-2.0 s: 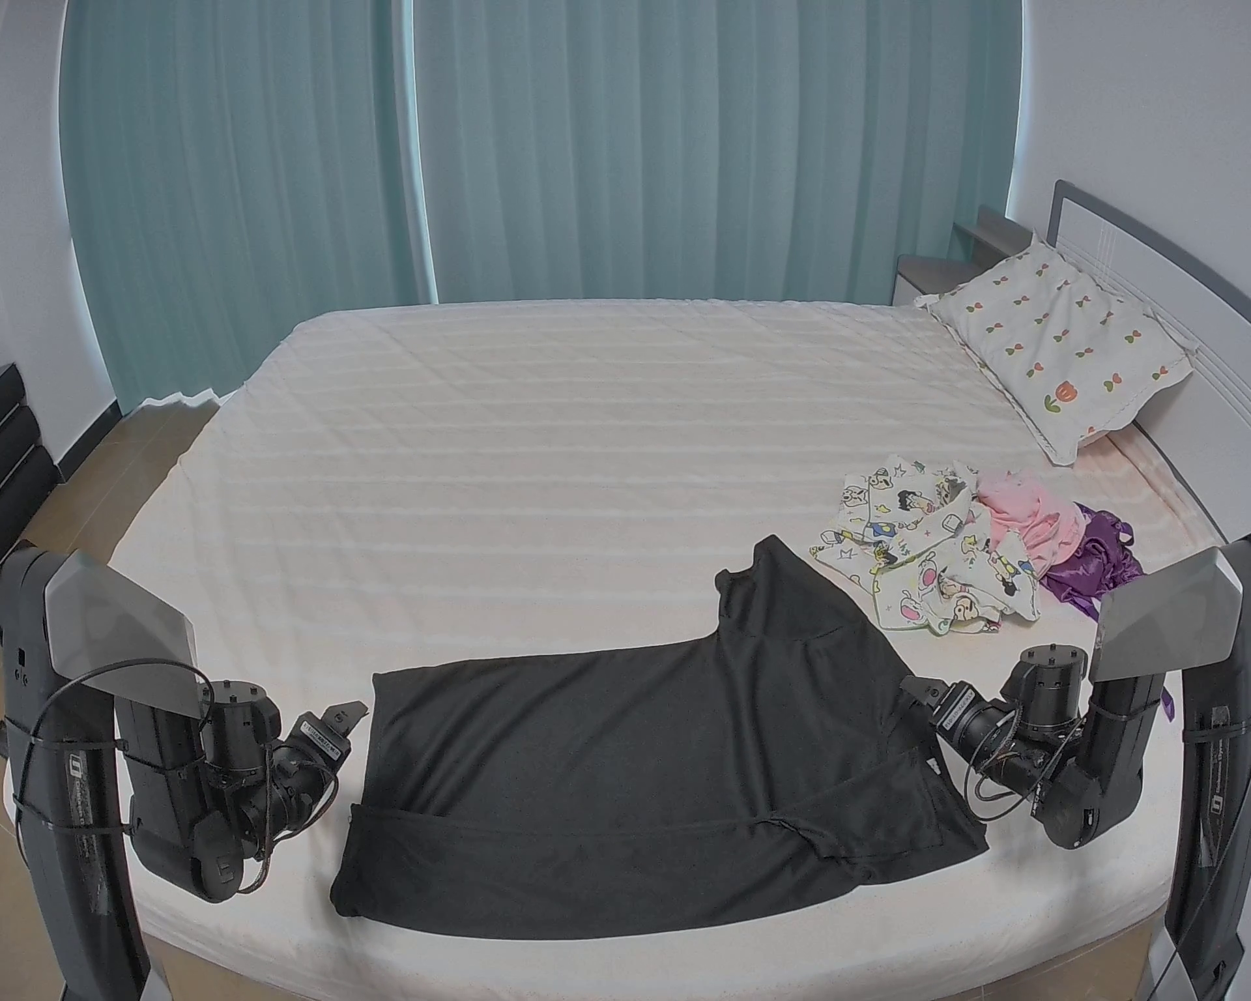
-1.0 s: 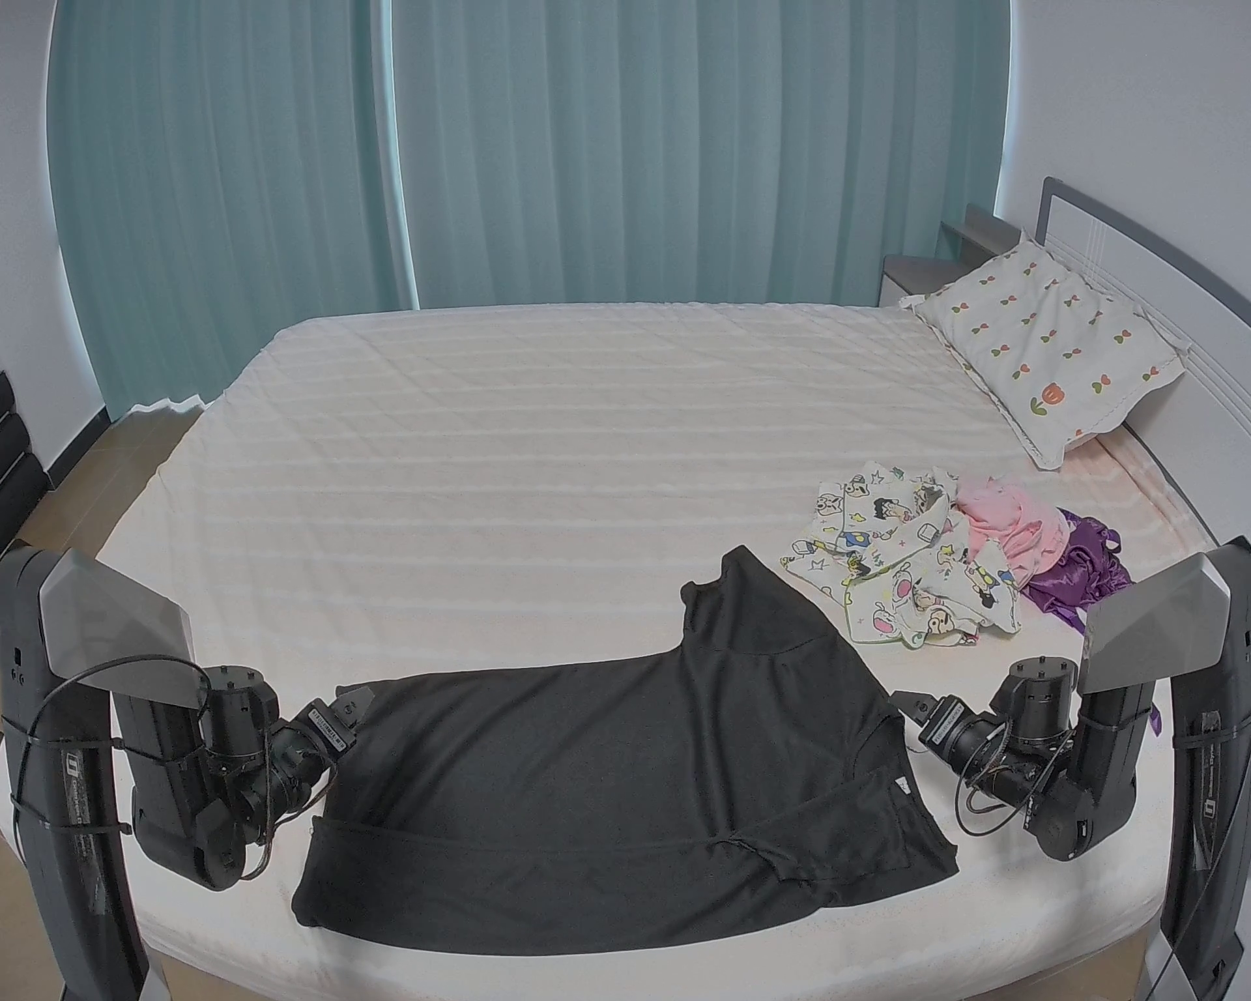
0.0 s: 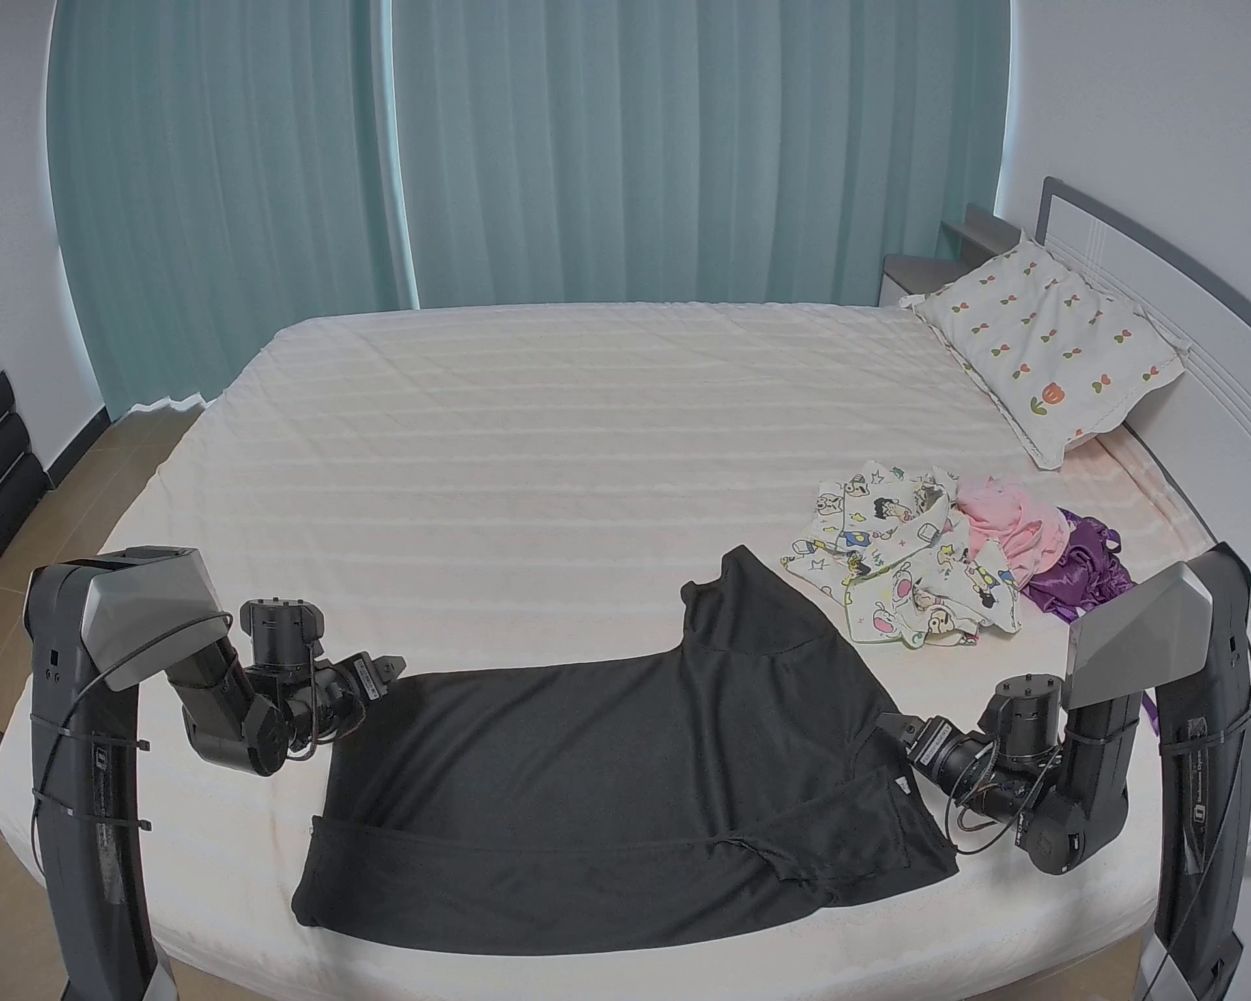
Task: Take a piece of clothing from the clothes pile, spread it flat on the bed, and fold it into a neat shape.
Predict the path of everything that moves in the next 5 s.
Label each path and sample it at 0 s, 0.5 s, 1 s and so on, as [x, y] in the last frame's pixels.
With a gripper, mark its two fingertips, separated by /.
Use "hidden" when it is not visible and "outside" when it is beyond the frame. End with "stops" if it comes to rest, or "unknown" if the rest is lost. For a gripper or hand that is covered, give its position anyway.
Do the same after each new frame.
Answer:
black T-shirt: [639, 782] [639, 782] [638, 782] [635, 781] [632, 781] [629, 780] [629, 779] [628, 778] [627, 777] [624, 784] [627, 809]
robot's left gripper: [337, 691]/[399, 663] [327, 701]/[387, 674] [351, 699]/[383, 683] [345, 666]/[348, 664] [335, 671]/[338, 669] [333, 677]/[336, 674] [332, 670]/[334, 668] [328, 661]/[331, 658] [324, 661]/[327, 658] [311, 665]/[314, 663] [305, 710]/[309, 708]
robot's right gripper: [883, 718]/[933, 760] [881, 722]/[931, 763] [880, 723]/[930, 764] [859, 673]/[914, 706] [805, 602]/[866, 621] [779, 609]/[840, 620] [811, 613]/[815, 614] [837, 586]/[841, 587] [846, 600]/[850, 601] [861, 608]/[865, 608] [871, 661]/[875, 661]

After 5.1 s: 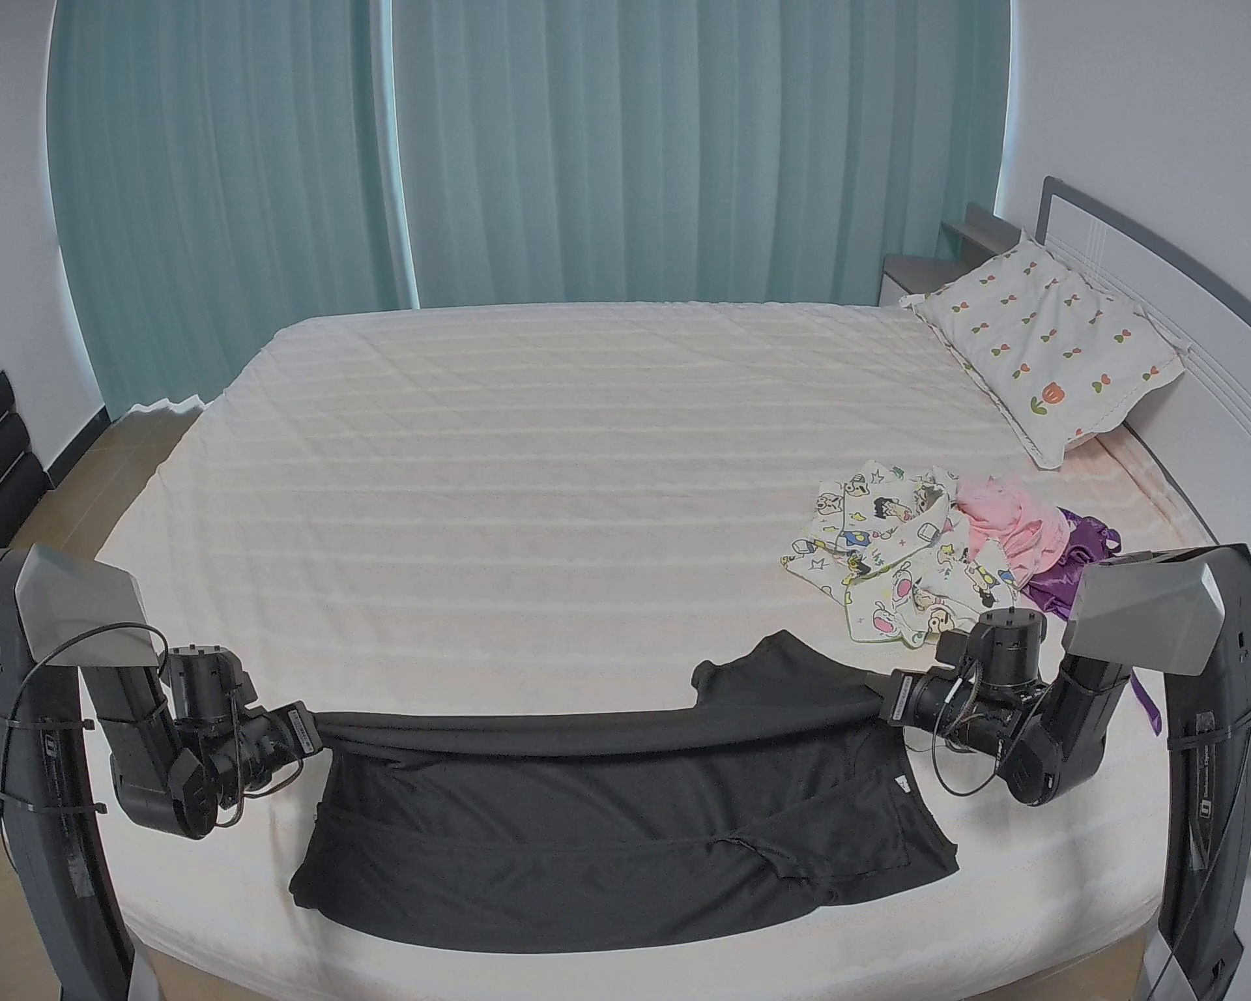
robot's left gripper: [304, 720]/[307, 719] [308, 787]/[312, 786] [282, 814]/[346, 803] [259, 811]/[308, 767] [298, 808]/[333, 744] [306, 808]/[344, 746] [306, 811]/[345, 749] [306, 813]/[344, 751] [305, 830]/[345, 768] [303, 842]/[344, 781] [295, 856]/[349, 805]
robot's right gripper: [874, 675]/[878, 675] [878, 738]/[882, 738] [856, 739]/[914, 742] [841, 703]/[899, 719] [817, 721]/[874, 740] [841, 754]/[856, 756] [860, 775]/[863, 776] [871, 802]/[878, 802] [852, 757]/[912, 766] [886, 745]/[941, 780] [879, 750]/[927, 800]

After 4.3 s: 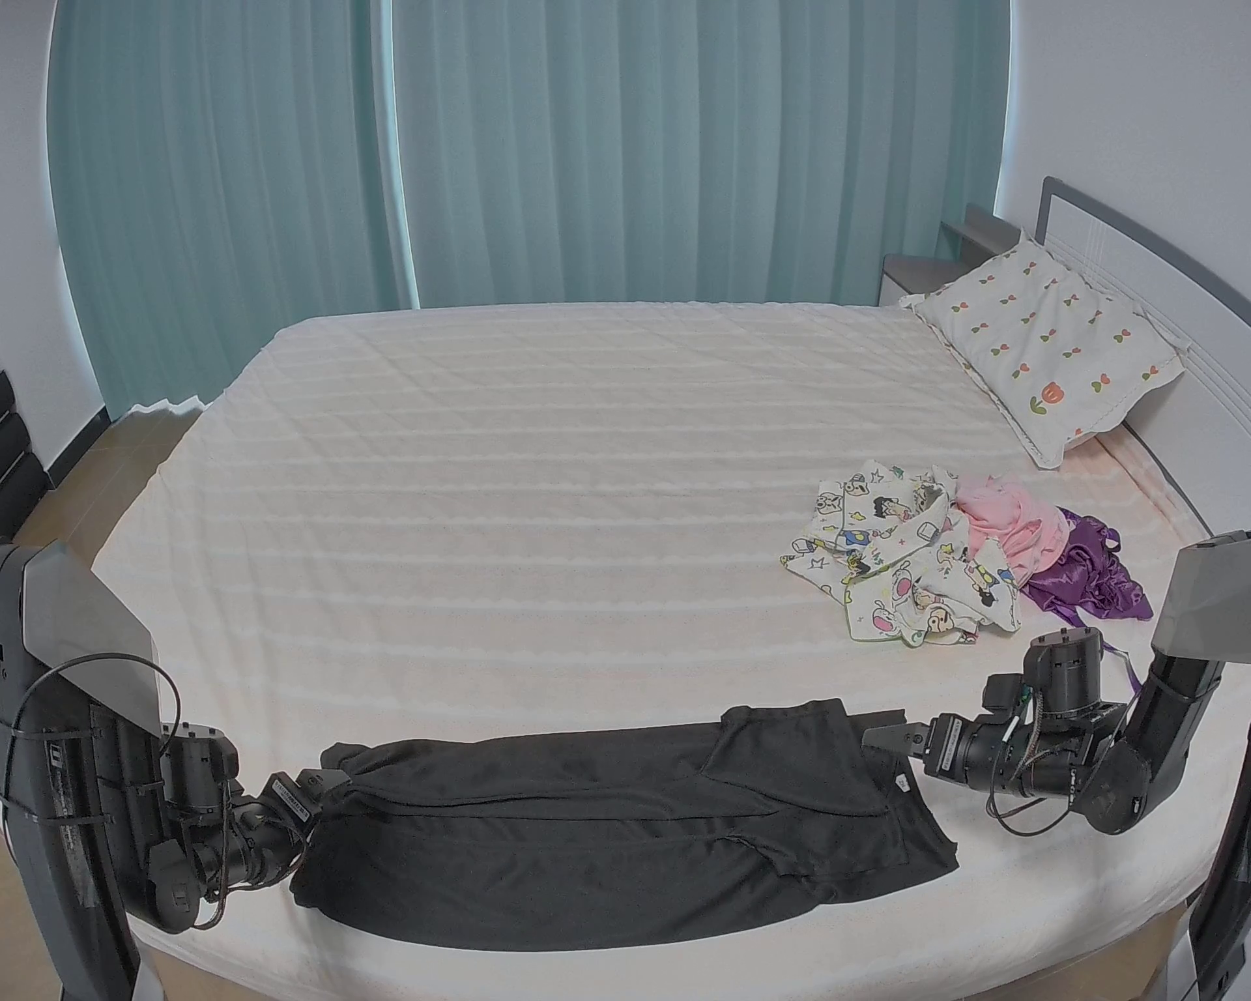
black T-shirt: [629, 827] [629, 806] [628, 785] [628, 764] stops
robot's left gripper: [304, 842]/[344, 781] [294, 844]/[341, 788] [305, 857]/[364, 810] [310, 846]/[357, 806] [310, 848]/[314, 845] [303, 859]/[316, 849] [289, 847]/[331, 787] [286, 823]/[319, 756] stops
robot's right gripper: [868, 734]/[925, 756] [886, 739]/[932, 790] [875, 753]/[923, 802] [871, 764]/[920, 811] [878, 778]/[929, 822] [866, 787]/[920, 831] [852, 755]/[905, 800] [836, 761]/[888, 793] [869, 785]/[872, 787] [890, 766]/[893, 769] [898, 795]/[901, 798]

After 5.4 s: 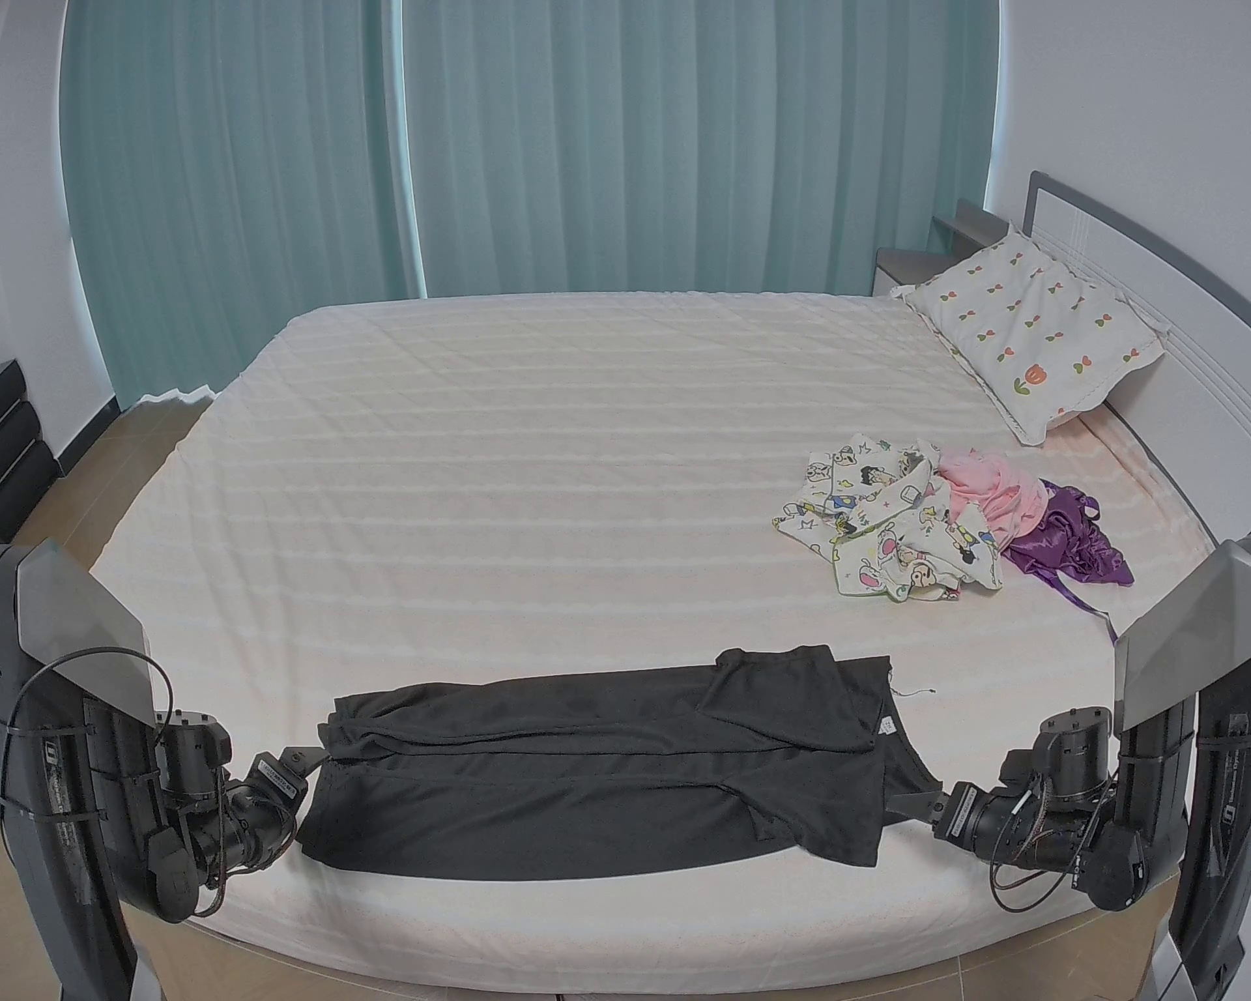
black T-shirt: [625, 766] [625, 766] [625, 766] [624, 766] [623, 766] [623, 766] [623, 766] [623, 794] [623, 809] stops
robot's left gripper: [289, 823]/[323, 757] [289, 823]/[323, 757] [290, 822]/[324, 756] [290, 823]/[324, 757] [290, 823]/[324, 757] [289, 823]/[324, 757] [290, 820]/[324, 754] [289, 818]/[324, 752] [282, 770]/[323, 711] [302, 725]/[356, 681] [312, 749]/[370, 711]
robot's right gripper: [894, 801]/[935, 823] [872, 742]/[923, 774] [837, 732]/[889, 764] [869, 743]/[872, 744] [878, 717]/[880, 719] [867, 705]/[887, 716] [873, 677]/[915, 716] [874, 682]/[915, 722] [869, 695]/[913, 734] [858, 713]/[903, 750] [855, 717]/[901, 753]

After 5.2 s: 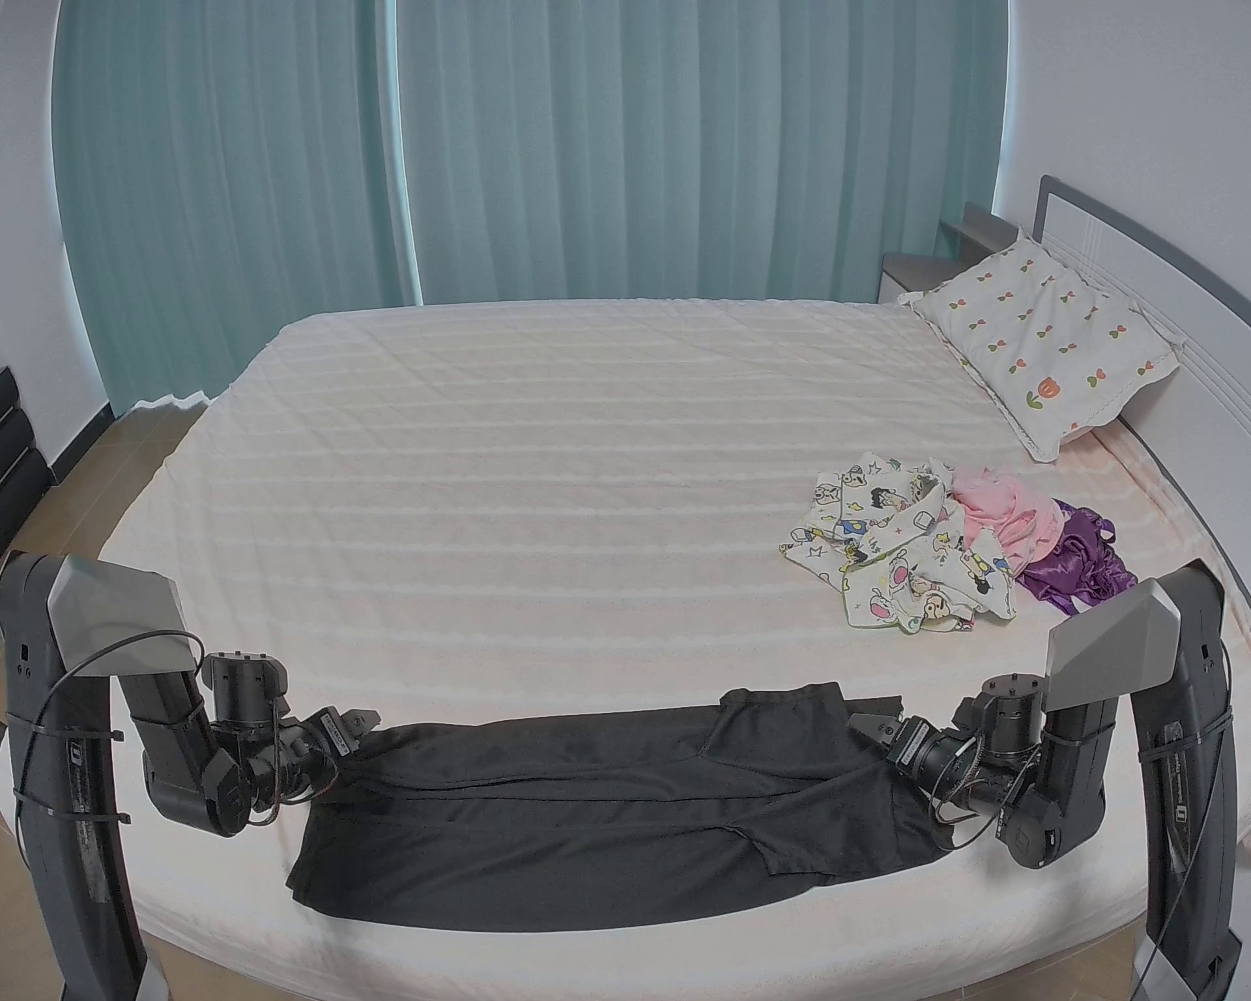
robot's left gripper: [315, 754]/[375, 718] [328, 732]/[331, 730] [304, 712]/[307, 710] [303, 704]/[306, 701] [296, 694]/[299, 691] [279, 711]/[326, 662] [313, 767]/[372, 724] [326, 802]/[330, 801] [308, 802]/[322, 797] [274, 781]/[340, 749] [293, 762]/[349, 715]
robot's right gripper: [854, 718]/[900, 754] [855, 719]/[901, 755] [853, 721]/[899, 757] [853, 720]/[900, 756] [852, 721]/[899, 757] [852, 721]/[899, 757] [852, 721]/[899, 757] [852, 721]/[899, 757] [852, 721]/[899, 757] [868, 676]/[913, 715] [812, 662]/[864, 698]

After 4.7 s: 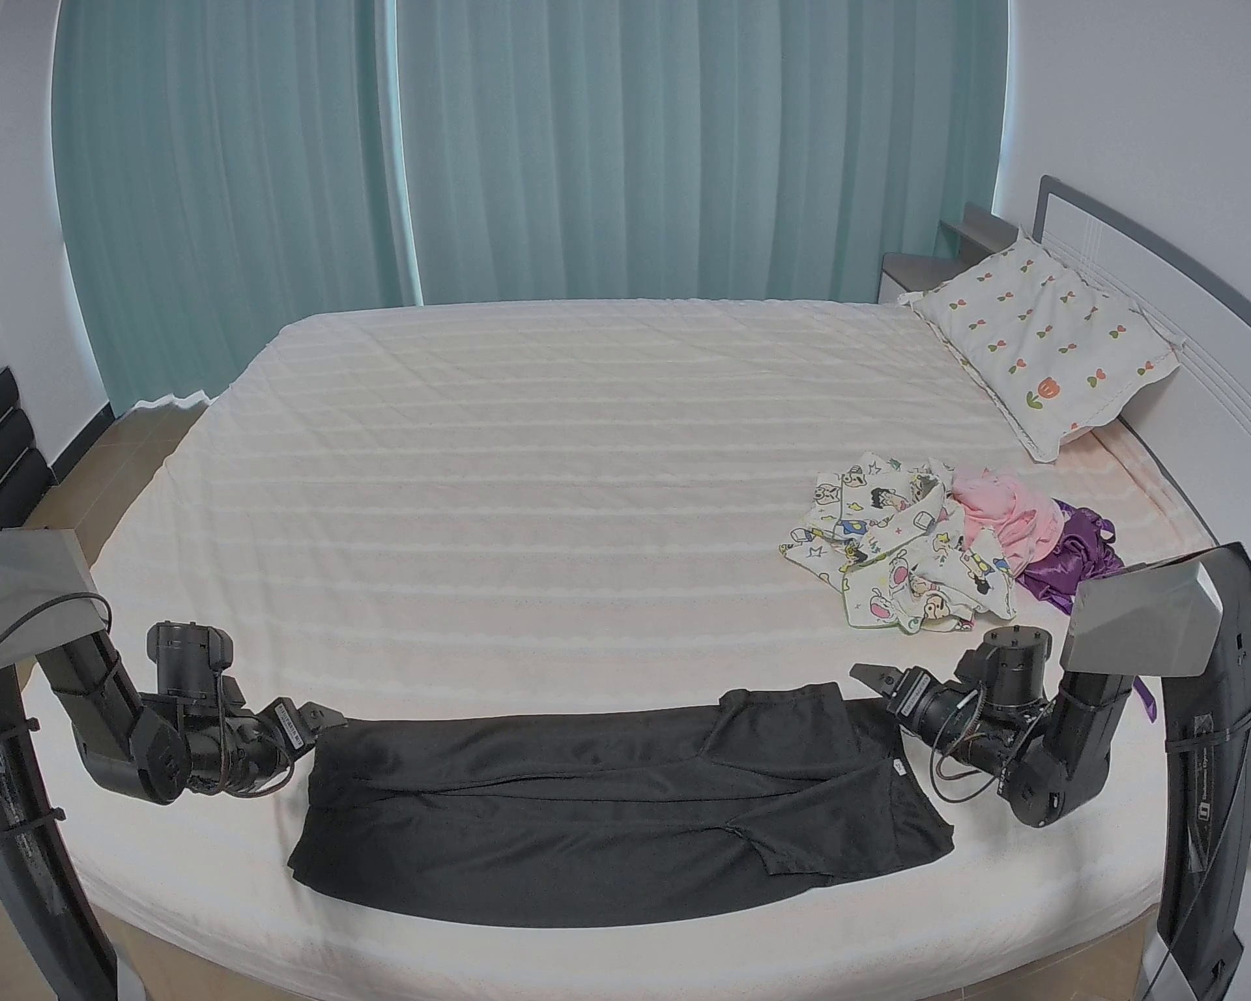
robot's left gripper: [282, 766]/[341, 723] [297, 766]/[353, 719] [306, 769]/[359, 720] stops
robot's right gripper: [856, 668]/[904, 708] [807, 653]/[861, 686] [828, 638]/[882, 672] [795, 707]/[854, 737] [771, 697]/[828, 746] [747, 722]/[814, 767] [737, 736]/[809, 775] [752, 735]/[819, 768] [797, 759]/[801, 761] [810, 776]/[815, 778] [786, 721]/[857, 754]

